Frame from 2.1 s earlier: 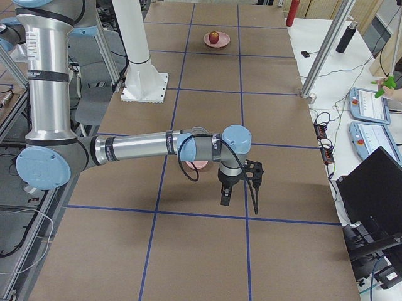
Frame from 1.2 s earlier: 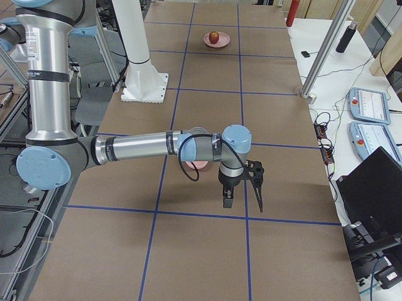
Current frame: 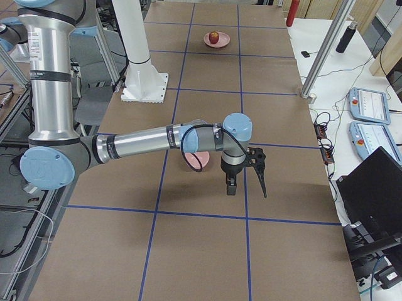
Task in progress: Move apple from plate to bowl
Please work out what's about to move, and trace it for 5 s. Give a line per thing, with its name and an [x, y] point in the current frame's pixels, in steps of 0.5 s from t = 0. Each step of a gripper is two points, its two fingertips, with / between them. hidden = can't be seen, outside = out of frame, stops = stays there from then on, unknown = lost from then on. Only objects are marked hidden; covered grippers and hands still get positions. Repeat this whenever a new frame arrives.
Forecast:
pink bowl: [197, 159] [197, 159] [197, 159] [197, 159] [197, 159] [197, 159] [198, 155] [204, 140] [211, 125] [216, 115] [221, 108]
robot's left gripper: outside outside/[235, 2] [236, 2]/[233, 9] [235, 4]/[234, 11] [230, 15]/[229, 20] [228, 17]/[228, 22] [226, 21]/[225, 26] [223, 24]/[222, 30] [221, 27]/[219, 33] [219, 29]/[217, 35] [218, 31]/[216, 37]
robot's right gripper: [228, 172]/[229, 193] [226, 142]/[223, 161] [209, 148]/[209, 167] [196, 153]/[198, 171] [193, 157]/[196, 173] [192, 163]/[194, 171] [193, 164]/[193, 165] [202, 150]/[203, 151] [212, 136]/[212, 137] [218, 127]/[218, 128] [222, 121]/[222, 122]

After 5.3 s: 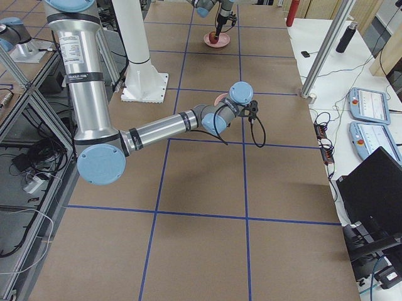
red apple: [214, 38] [213, 37] [213, 37] [213, 34] [218, 30] [224, 26] [227, 24] [229, 23] [229, 23] [230, 26] [231, 37]
pink bowl: [224, 103] [226, 100] [227, 96] [229, 91] [229, 88] [229, 86] stops
robot's left gripper: [217, 32]/[215, 38] [215, 33]/[213, 39] [214, 33]/[212, 39] [212, 29]/[210, 34] [217, 24]/[216, 29] [223, 23]/[224, 27] [227, 22]/[229, 25] [228, 20]/[230, 24] [228, 21]/[230, 24] [228, 22]/[230, 25] [231, 35]/[234, 40]
robot's right gripper: [225, 116]/[225, 117] [229, 110]/[229, 111] [229, 109]/[229, 110] [229, 101]/[229, 102] [228, 92]/[228, 93] [224, 89]/[224, 90] [229, 91]/[229, 91] [231, 94]/[231, 94] [232, 87]/[232, 93] [238, 75]/[237, 88] [246, 86]/[245, 99]

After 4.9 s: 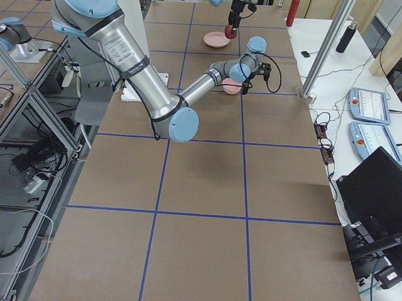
red apple: [231, 32] [232, 50] [233, 68] [232, 77] [231, 81] [232, 83] stops
robot's left gripper: [229, 30]/[232, 34] [237, 51]/[241, 55] [232, 66]/[236, 72] [229, 75]/[232, 81] [230, 79]/[233, 85] [230, 79]/[234, 86] [233, 73]/[236, 80] [240, 42]/[240, 49] [242, 9]/[239, 17] outside/[233, 2] outside
robot's right gripper: [244, 80]/[243, 93] [250, 101]/[251, 115] [253, 117]/[253, 132] [253, 120]/[253, 135] [253, 120]/[253, 135] [255, 120]/[254, 136] [257, 119]/[257, 135] [255, 130]/[254, 146] [254, 153]/[255, 170] [248, 177]/[248, 197] [236, 185]/[233, 206]

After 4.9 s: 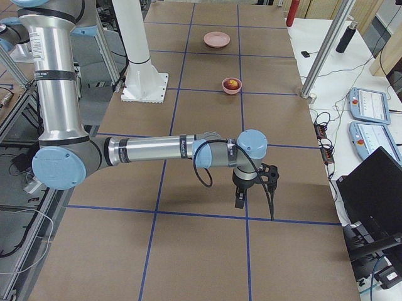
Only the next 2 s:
robot's right gripper: [240, 184]/[238, 205] [227, 186]/[223, 208] [225, 184]/[221, 206] [223, 181]/[218, 202] [220, 184]/[215, 206]

